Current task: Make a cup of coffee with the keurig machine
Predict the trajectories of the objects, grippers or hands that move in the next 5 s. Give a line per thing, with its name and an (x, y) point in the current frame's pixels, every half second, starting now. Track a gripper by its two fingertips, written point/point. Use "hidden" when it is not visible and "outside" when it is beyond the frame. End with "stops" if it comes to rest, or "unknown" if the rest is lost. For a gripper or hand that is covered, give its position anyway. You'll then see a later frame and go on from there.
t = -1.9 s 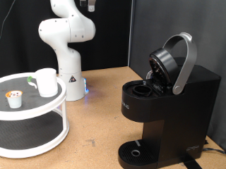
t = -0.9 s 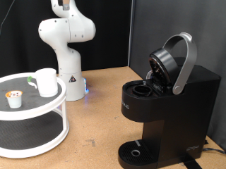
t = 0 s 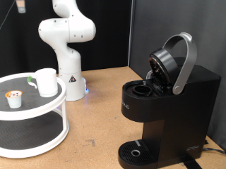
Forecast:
robot gripper: (22, 12)/(22, 7) (13, 12)/(14, 7) (5, 31)/(10, 25) (4, 54)/(8, 45) (12, 67)/(14, 58) (18, 81)/(19, 72) (15, 89)/(17, 80) (13, 95)/(15, 85) (13, 99)/(15, 89) (14, 100)/(16, 92) (14, 99)/(15, 94)

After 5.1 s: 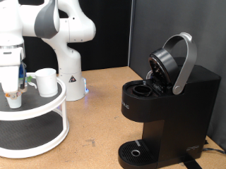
white coffee pod with orange rim: (14, 100) (14, 96) (21, 86) (44, 71) (68, 60) (88, 52) (100, 48) (107, 49) (123, 50) (130, 53) (140, 70)
robot gripper: (13, 98)/(15, 94) (13, 95)/(14, 90) (19, 83)/(20, 79) (39, 69)/(41, 64) (63, 57)/(66, 53) (84, 51)/(85, 46) (97, 47)/(96, 43) (104, 48)/(102, 43) (123, 49)/(119, 44) (130, 51)/(125, 48) (142, 69)/(136, 64)

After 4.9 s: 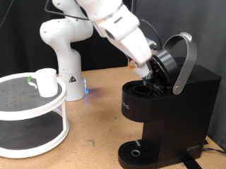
white coffee pod with orange rim: (139, 68) (141, 80) (141, 86) (141, 88) (141, 89) (141, 88) (141, 87) (142, 87) (142, 87) (145, 87) (145, 87)
robot gripper: (142, 66)/(136, 62) (143, 79)/(137, 74) (144, 86)/(138, 81) (145, 88)/(138, 83) (147, 95)/(135, 80) (151, 94)/(133, 79) (146, 84)/(128, 70) (146, 85)/(128, 71) (146, 86)/(128, 71) (151, 84)/(131, 70) (152, 85)/(132, 70)

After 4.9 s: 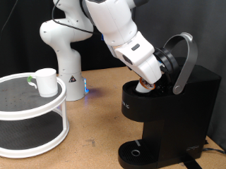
robot gripper: (152, 85)/(132, 70) (150, 84)/(131, 70) (147, 81)/(129, 68) (143, 78)/(128, 66) (141, 76)/(127, 65) (128, 59)/(118, 50) (118, 45)/(111, 38) (140, 25)/(130, 20) (164, 10)/(150, 9) (181, 6)/(164, 6) (196, 4)/(176, 4)

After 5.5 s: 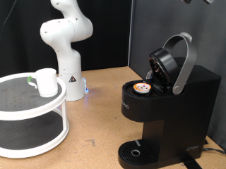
black Keurig lid with silver handle: (172, 64) (172, 64) (172, 64) (172, 64) (171, 64) (170, 64) (163, 65) (157, 70) (155, 73) (154, 75) (153, 77)
robot gripper: (212, 2)/(189, 2) (212, 12)/(194, 11) (213, 22)/(200, 21) (207, 28)/(197, 26) (199, 32)/(192, 31) (190, 36)/(186, 34) (176, 37)/(172, 35) (156, 44)/(152, 43) (145, 51)/(142, 49) (137, 58)/(134, 56) (128, 70)/(125, 68)

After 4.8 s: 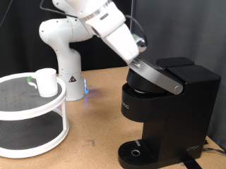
black Keurig lid with silver handle: (154, 76) (153, 77) (153, 77) (153, 77) (153, 77) (153, 77) (153, 78) (153, 80) (153, 81) (152, 82) (152, 83)
robot gripper: (131, 64)/(129, 62) (125, 81)/(123, 79) (127, 88)/(124, 85) (130, 86)/(127, 83) (128, 72)/(126, 69) (129, 65)/(126, 62) (131, 67)/(129, 64) (131, 72)/(128, 69) (129, 77)/(126, 74) (127, 80)/(124, 78) (124, 85)/(122, 82)

